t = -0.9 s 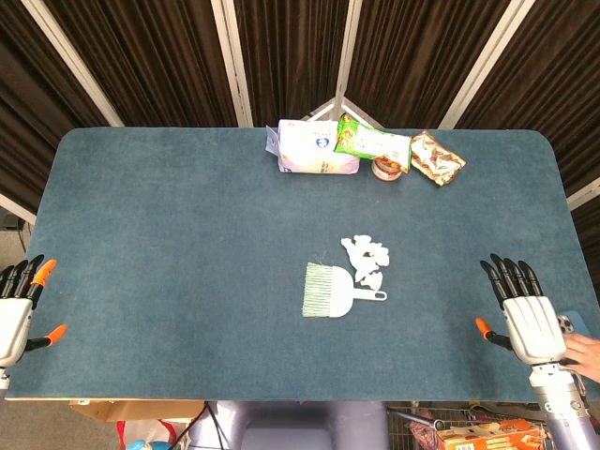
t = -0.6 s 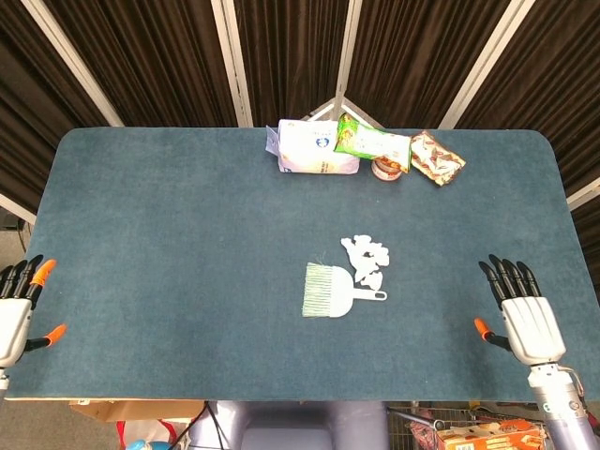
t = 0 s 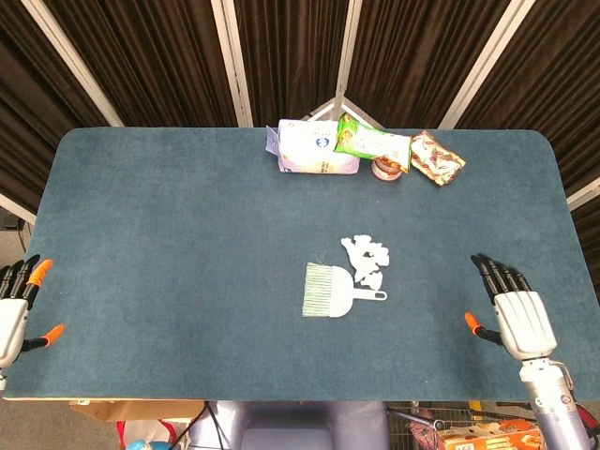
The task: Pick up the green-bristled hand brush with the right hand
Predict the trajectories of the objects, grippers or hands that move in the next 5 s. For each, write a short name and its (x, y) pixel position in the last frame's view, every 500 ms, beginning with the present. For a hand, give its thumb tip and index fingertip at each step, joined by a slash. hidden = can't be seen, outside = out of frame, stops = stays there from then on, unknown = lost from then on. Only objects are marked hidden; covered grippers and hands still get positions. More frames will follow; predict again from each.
green-bristled hand brush: (337, 291) (337, 291) (337, 291) (337, 291) (337, 291) (337, 291) (341, 292) (344, 288) (341, 276) (345, 265) (370, 252)
right robot hand: (467, 314)/(472, 257) (415, 309)/(410, 274) (369, 317)/(361, 282) (360, 310)/(354, 282) (364, 307)/(359, 282) (365, 307)/(363, 283) (367, 305)/(364, 286) (371, 299)/(367, 283) (370, 292)/(365, 270) (371, 283)/(365, 258) (391, 262)/(385, 246)

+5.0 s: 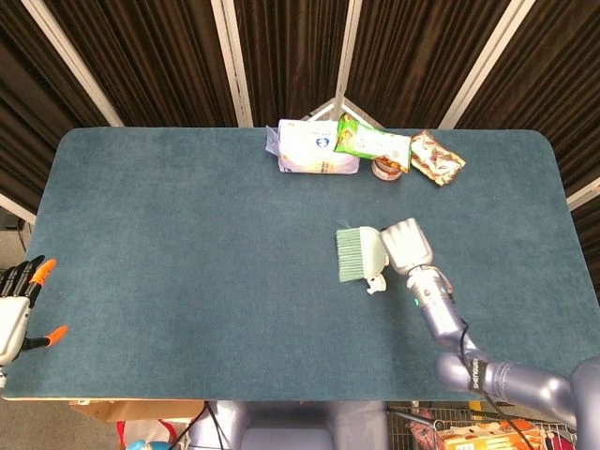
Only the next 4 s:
green-bristled hand brush: (370, 252) (425, 231) (381, 250) (371, 284) (403, 256) (440, 209) (438, 211) (397, 264) (373, 296)
long twisted white tissue: hidden (392, 239) (386, 243) (384, 246) (386, 244) (401, 225) (397, 231) stops
small white tissue wad: (382, 259) (409, 256) hidden (410, 252) hidden (427, 240) stops
small white tissue wad: (376, 284) (392, 286) (390, 284) hidden hidden (443, 255) (439, 256) stops
right robot hand: (391, 262)/(385, 246) (443, 240)/(438, 221) (402, 263)/(392, 235) (389, 290)/(377, 266) (420, 262)/(410, 240) (453, 220)/(447, 194) (464, 221)/(457, 197) (427, 276)/(418, 248) (404, 309)/(395, 279)

